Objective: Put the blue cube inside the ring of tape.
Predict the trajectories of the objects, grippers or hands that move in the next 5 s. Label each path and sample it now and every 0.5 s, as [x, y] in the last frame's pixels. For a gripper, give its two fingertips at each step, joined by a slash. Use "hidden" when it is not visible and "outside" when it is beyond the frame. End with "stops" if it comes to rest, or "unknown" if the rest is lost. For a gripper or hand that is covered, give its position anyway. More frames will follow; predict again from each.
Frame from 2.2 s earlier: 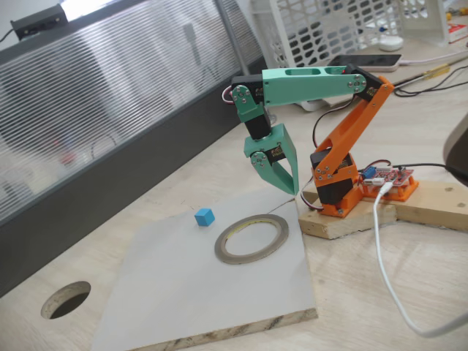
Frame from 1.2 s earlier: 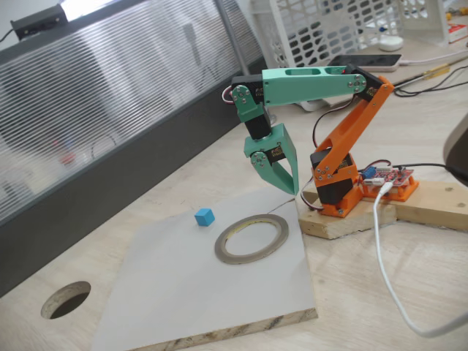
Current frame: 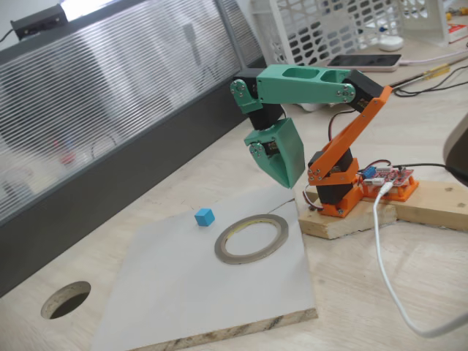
green gripper: [289, 189]/[292, 188] [282, 187]/[285, 186] [220, 181]/[222, 181] [198, 200]/[201, 199] [186, 204]/[189, 204] [182, 205]/[189, 204] [176, 201]/[195, 201] [176, 196]/[205, 197] [176, 196]/[205, 198] [176, 198]/[205, 200] [181, 208]/[209, 207]

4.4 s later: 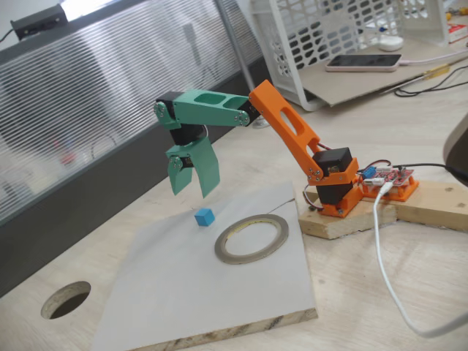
blue cube: [205, 217] [205, 217] [205, 217] [205, 217] [205, 217] [205, 217] [205, 217] [205, 216] [204, 208] [203, 201] [215, 195]
green gripper: [175, 196]/[204, 198] [180, 206]/[208, 206] [184, 215]/[212, 213] [184, 220]/[212, 218] [184, 225]/[212, 222] [184, 225]/[212, 223] [184, 225]/[212, 223] [184, 224]/[211, 222] [187, 216]/[208, 214] [189, 209]/[205, 206] [203, 203]/[217, 200]

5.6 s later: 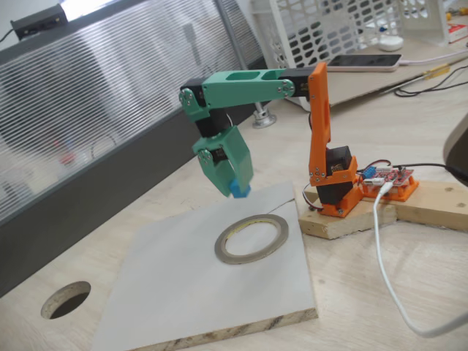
blue cube: [240, 188] [249, 201] [253, 216] [248, 221] [247, 223] [247, 224] [247, 224] [247, 224] [241, 229] [234, 234] [232, 234]
green gripper: [227, 197]/[246, 192] [240, 211]/[257, 207] [244, 225]/[261, 222] [238, 229]/[257, 227] [237, 231]/[255, 229] [237, 232]/[255, 230] [237, 233]/[255, 230] [237, 233]/[255, 230] [239, 236]/[262, 231] [239, 240]/[267, 233] [239, 232]/[269, 225]

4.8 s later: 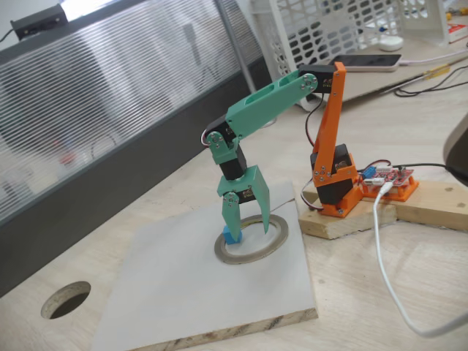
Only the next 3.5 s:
green gripper: [236, 241]/[265, 234] [242, 217]/[274, 211] [271, 208]/[280, 206] [278, 205]/[281, 205] [283, 201]/[285, 200] [287, 197]/[290, 196] [291, 195]/[293, 194] [292, 195]/[294, 194]

